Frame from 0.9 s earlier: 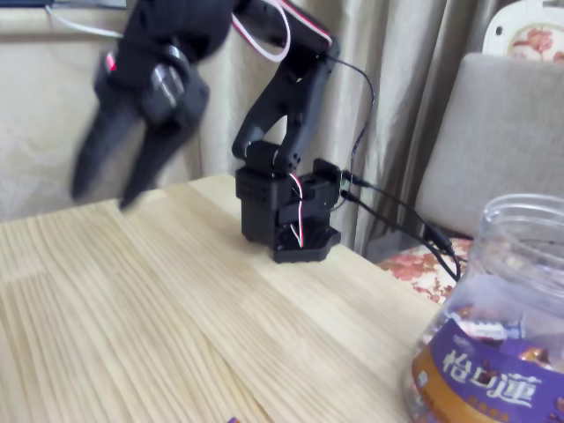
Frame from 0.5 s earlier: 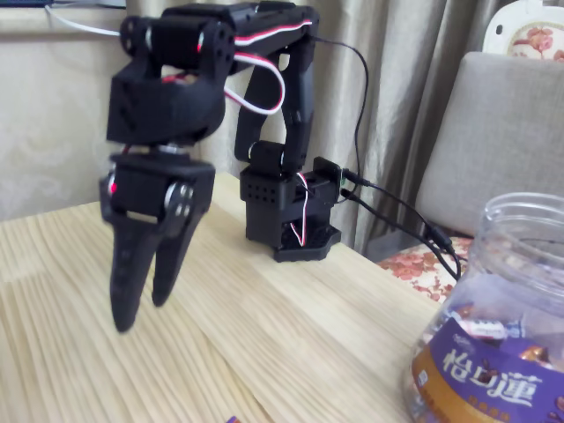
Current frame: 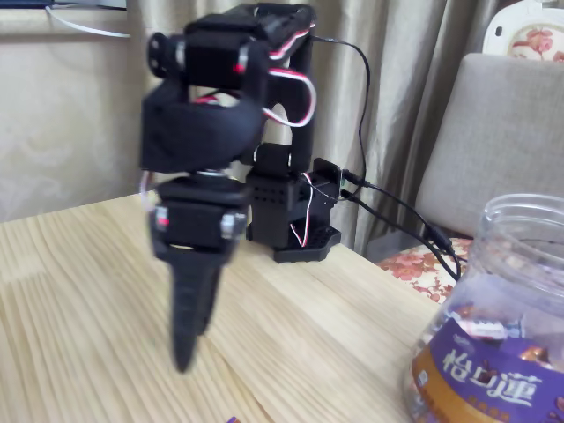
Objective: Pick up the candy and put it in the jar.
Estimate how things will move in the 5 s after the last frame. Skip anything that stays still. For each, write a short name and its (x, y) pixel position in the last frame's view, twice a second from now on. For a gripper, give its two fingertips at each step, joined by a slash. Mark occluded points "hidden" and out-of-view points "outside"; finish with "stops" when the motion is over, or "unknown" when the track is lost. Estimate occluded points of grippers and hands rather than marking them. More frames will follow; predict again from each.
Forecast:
purple wrapped candy: (234, 421) (234, 421) (234, 421) hidden hidden hidden hidden hidden (247, 344) (323, 207) (399, 108)
black robot gripper: (182, 370)/(201, 334) (237, 413)/(245, 375) (251, 421)/(257, 412) (241, 421)/(257, 421) (239, 421)/(255, 421) (260, 421)/(269, 421) (255, 421)/(261, 421) (238, 421)/(244, 408) (262, 365)/(260, 345) (347, 222)/(327, 204) (428, 118)/(394, 103)

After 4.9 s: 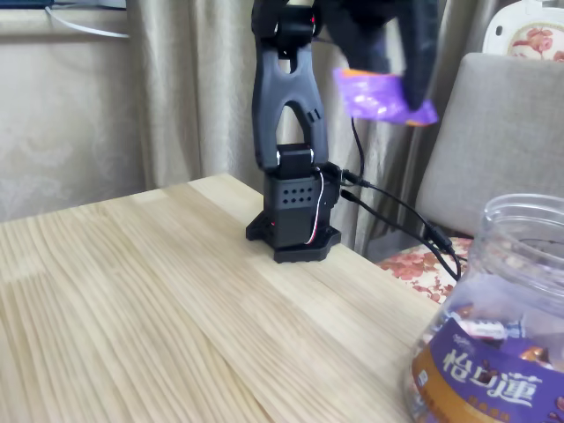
purple wrapped candy: (384, 98) (460, 148) (511, 123) (545, 136) (551, 190) (531, 271) (517, 336) stops
black robot gripper: (414, 108)/(381, 92) (484, 157)/(449, 148) (537, 132)/(503, 138) (560, 151)/(539, 157) (562, 195)/(535, 192) (527, 184)/(501, 186) (311, 123)/(305, 132) (66, 103)/(71, 112) (120, 201)/(125, 205) (138, 241)/(142, 246) (139, 249)/(145, 254)

